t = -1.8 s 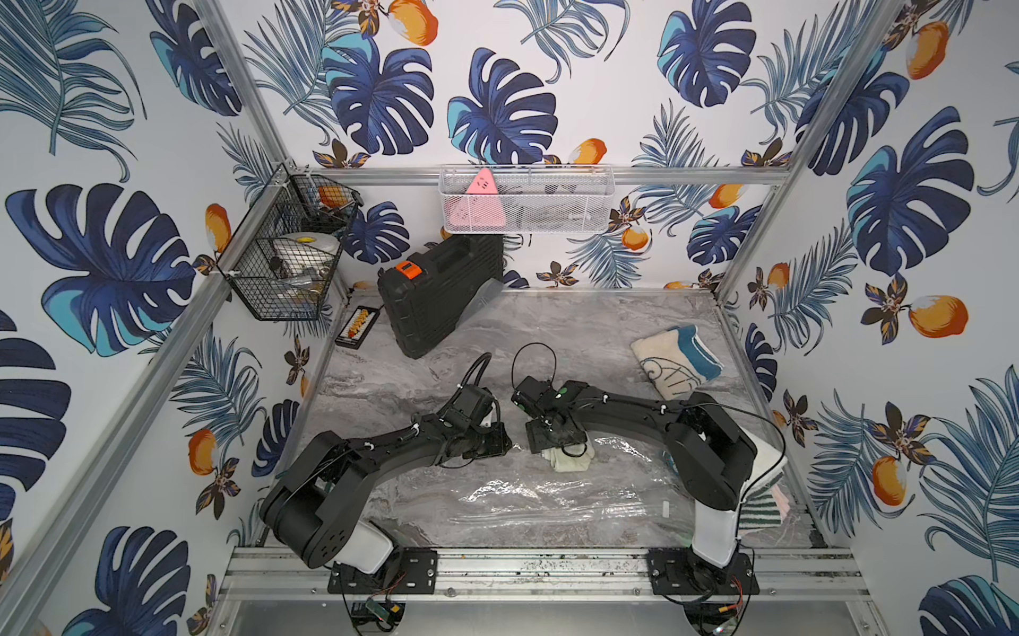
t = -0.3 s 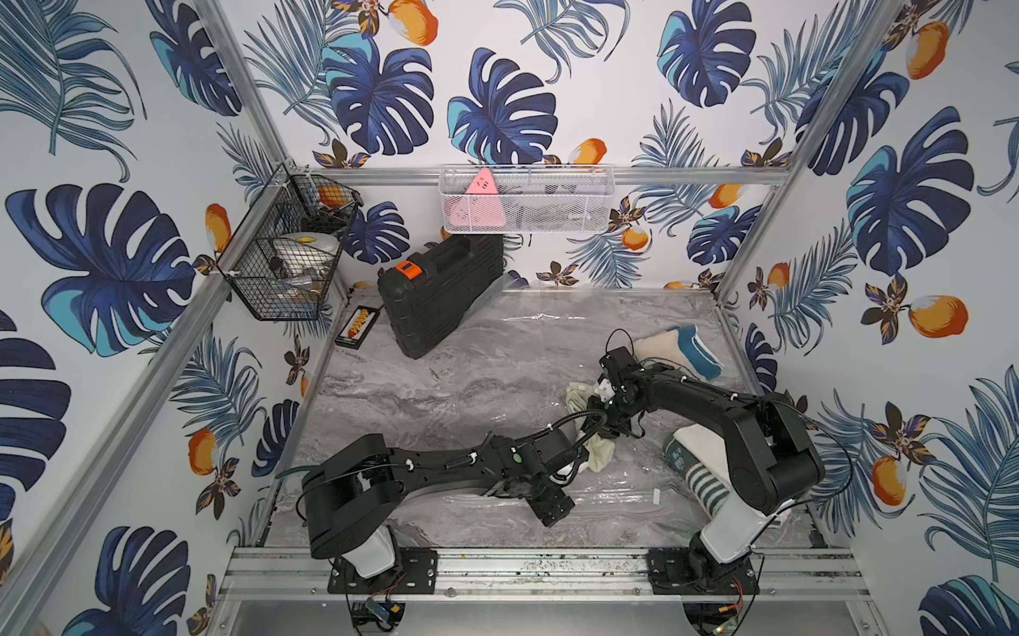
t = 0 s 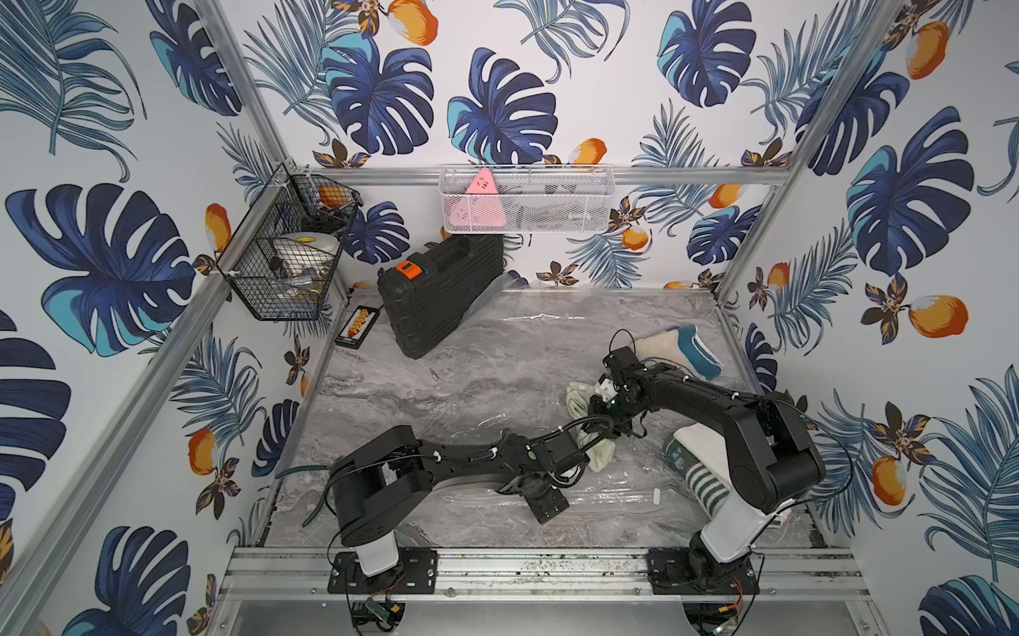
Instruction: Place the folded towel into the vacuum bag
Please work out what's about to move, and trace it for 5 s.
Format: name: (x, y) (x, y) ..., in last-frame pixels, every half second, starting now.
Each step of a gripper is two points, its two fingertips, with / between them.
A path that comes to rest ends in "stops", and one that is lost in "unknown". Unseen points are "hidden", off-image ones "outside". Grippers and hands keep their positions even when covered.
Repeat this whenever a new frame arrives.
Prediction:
pale green folded towel: (591, 426) (592, 428) (592, 429) (602, 429) (619, 436) (609, 462) (595, 490) (590, 477) (584, 489) (588, 476) (578, 477)
clear plastic vacuum bag: (549, 407) (548, 405) (548, 404) (551, 402) (556, 399) (554, 395) (553, 389) stops
robot's left gripper: (538, 483)/(555, 513) (534, 475)/(540, 485) (528, 472)/(536, 484) (540, 480)/(541, 481) (560, 491)/(561, 492) (567, 478)/(568, 479) (564, 448)/(565, 448) (569, 431)/(570, 431) (566, 431)/(567, 431) (577, 414)/(578, 414) (571, 422)/(572, 422)
robot's right gripper: (583, 436)/(591, 439) (583, 436)/(591, 439) (583, 436)/(591, 439) (592, 422)/(600, 425) (608, 443)/(616, 446) (575, 469)/(583, 472) (583, 506)/(592, 509) (582, 487)/(592, 488) (559, 487)/(568, 490) (584, 490)/(594, 492) (554, 479)/(563, 482)

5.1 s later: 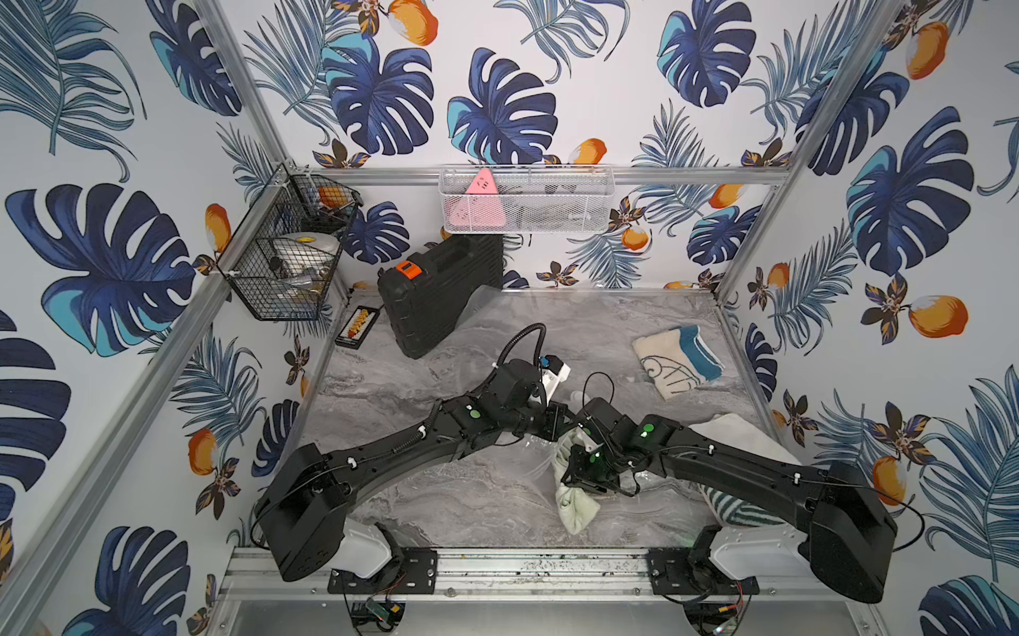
pale green folded towel: (575, 479) (588, 482) (585, 483) (602, 485) (582, 478) (577, 476) (576, 476) (566, 473) (559, 463) (571, 456) (572, 453)
robot's left gripper: (577, 421)/(578, 421) (581, 426)/(582, 426) (582, 433)/(583, 433) (590, 426)/(591, 426) (560, 439)/(574, 447) (542, 464)/(560, 481) (544, 436)/(545, 437) (563, 453)/(564, 454) (559, 462)/(560, 462) (559, 469)/(560, 469) (569, 462)/(570, 463)
robot's right gripper: (561, 483)/(570, 486) (575, 485)/(585, 487) (583, 484)/(592, 487) (582, 486)/(591, 488) (561, 477)/(581, 481) (568, 478)/(586, 482) (582, 483)/(603, 489) (586, 492)/(591, 494) (557, 460)/(576, 461) (619, 457)/(651, 468) (596, 483)/(623, 493)

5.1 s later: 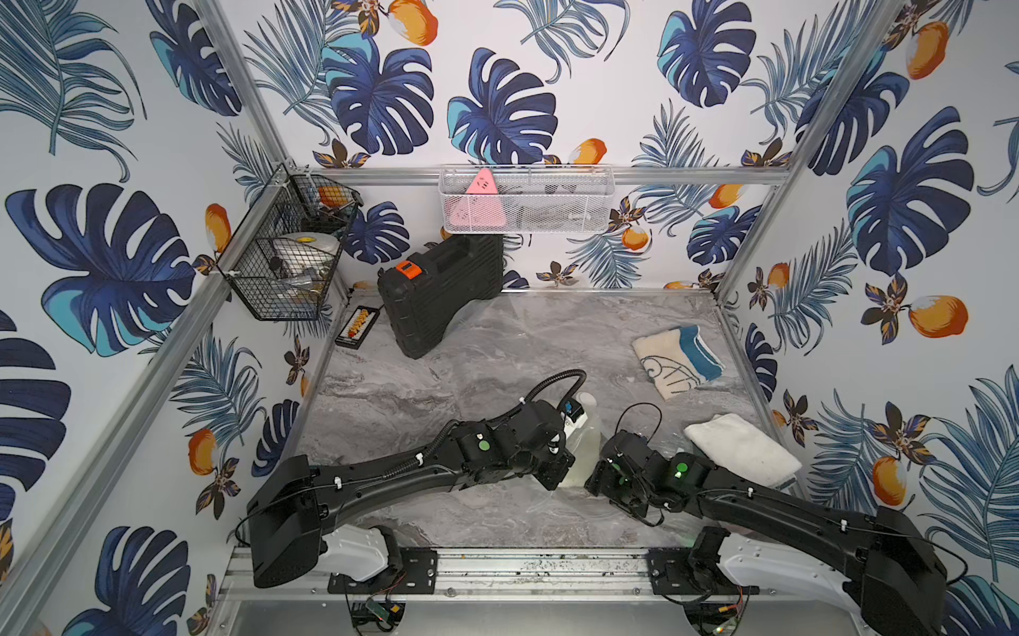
pale green folded towel: (572, 452) (560, 445) (545, 439) hidden hidden (492, 401) (489, 395) (491, 386) (506, 384) (537, 397) (536, 390)
clear plastic vacuum bag: (551, 401) (549, 399) (547, 398) (544, 400) (540, 400) (537, 398) (535, 394) (539, 393) (552, 396) (572, 404) (575, 404)
robot's left gripper: (571, 461)/(572, 462) (565, 466)/(565, 466) (560, 461)/(560, 462) (559, 462)/(559, 462) (560, 466)/(561, 467) (562, 473)/(562, 473) (561, 475)/(562, 476) (539, 465)/(550, 474) (535, 422)/(549, 426) (517, 431)/(531, 432) (489, 393)/(504, 394)
robot's right gripper: (586, 486)/(612, 502) (560, 463)/(576, 481) (561, 455)/(564, 459) (552, 471)/(555, 472) (521, 448)/(524, 449) (515, 429)/(517, 431) (504, 419)/(507, 421) (527, 437)/(545, 450) (575, 455)/(597, 467) (580, 438)/(606, 448) (594, 404)/(621, 413)

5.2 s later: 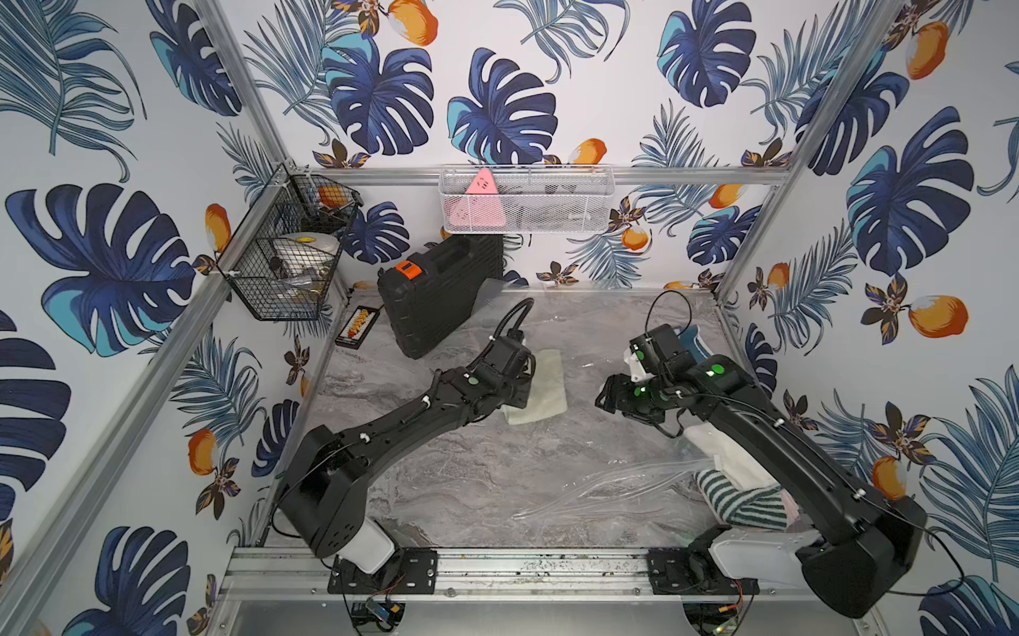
pale green folded towel: (533, 386) (527, 386) (502, 383) stops
blue and cream patterned towel: (677, 361) (677, 361) (677, 361) (672, 358) (650, 346) (629, 333) (611, 369) (594, 417) (579, 444) (565, 442) (565, 444)
clear plastic vacuum bag: (575, 404) (570, 405) (551, 409) stops
robot's left gripper: (509, 381)/(525, 385) (505, 388)/(521, 392) (519, 387)/(534, 392) (563, 415)/(577, 424) (561, 413)/(575, 422) (524, 387)/(539, 392) (506, 388)/(523, 391) (543, 433)/(567, 440) (560, 433)/(561, 434) (533, 435)/(534, 436) (549, 418)/(558, 420)
robot's right gripper: (595, 404)/(620, 412) (547, 400)/(566, 406) (573, 358)/(598, 371) (679, 367)/(706, 395) (676, 374)/(688, 390) (650, 332)/(653, 335) (589, 431)/(604, 437) (607, 442)/(633, 458) (599, 445)/(621, 463) (595, 442)/(617, 460) (580, 446)/(596, 463)

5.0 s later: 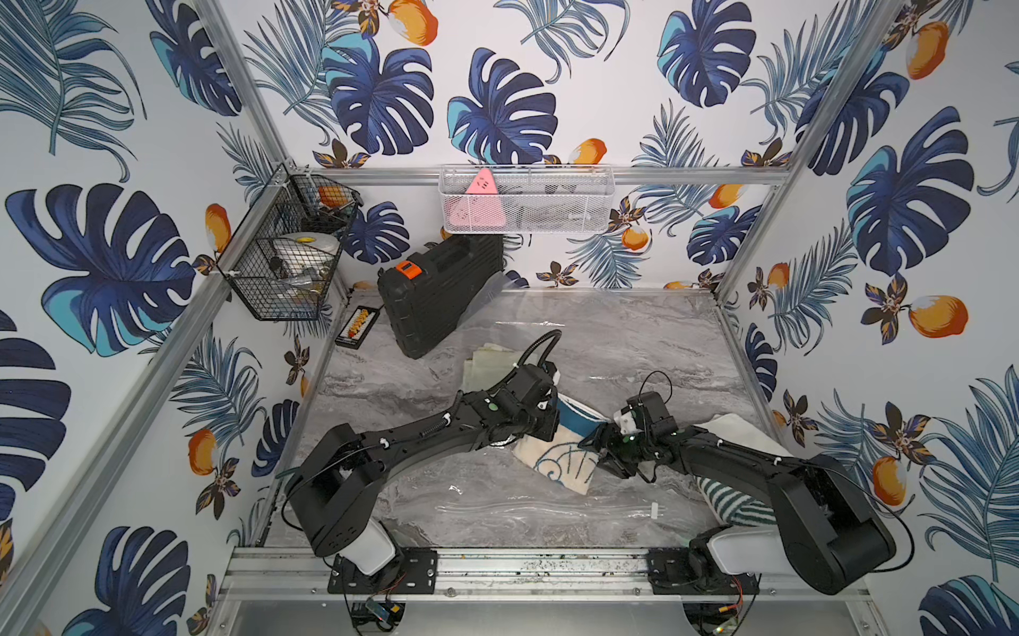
blue and cream patterned towel: (565, 444) (568, 426) (566, 427) (565, 428) (564, 432) (564, 431) (564, 435) (564, 434) (564, 434) (603, 424) (628, 420)
robot's left gripper: (549, 418)/(558, 420) (555, 458)/(561, 459) (559, 418)/(566, 420) (556, 424)/(563, 425) (563, 439)/(569, 439) (541, 443)/(547, 444) (546, 453)/(552, 453) (529, 443)/(534, 443) (502, 439)/(513, 440) (528, 469)/(547, 488) (538, 495)/(550, 526)
robot's right gripper: (580, 446)/(596, 463) (578, 422)/(582, 425) (578, 425)/(598, 436) (578, 435)/(594, 448) (573, 427)/(577, 429) (585, 437)/(590, 437) (557, 441)/(570, 441) (544, 447)/(574, 445) (559, 450)/(574, 444) (611, 419)/(621, 421) (623, 433)/(633, 437)

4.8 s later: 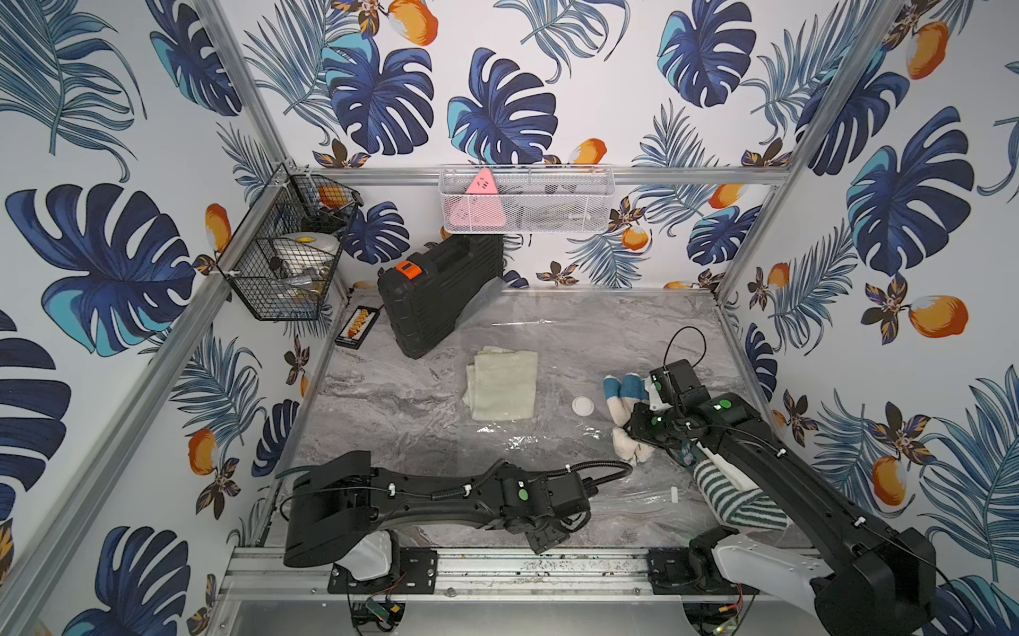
blue and cream patterned towel: (629, 418) (627, 423) (631, 428) (606, 454) (581, 480) (565, 484) (566, 486) (552, 470) stops
robot's left gripper: (541, 501)/(555, 533) (539, 490)/(547, 514) (547, 466)/(548, 468) (559, 427)/(560, 428) (575, 428)/(576, 429) (567, 440)/(568, 440) (573, 453)/(574, 453) (572, 462)/(573, 463) (582, 462)/(583, 463) stops
robot's right gripper: (624, 429)/(634, 433) (623, 434)/(633, 438) (623, 441)/(633, 445) (569, 509)/(579, 509) (577, 504)/(588, 505) (543, 486)/(571, 491) (586, 495)/(597, 502) (554, 463)/(558, 465) (566, 455)/(591, 470) (577, 499)/(591, 513) (548, 481)/(558, 499)

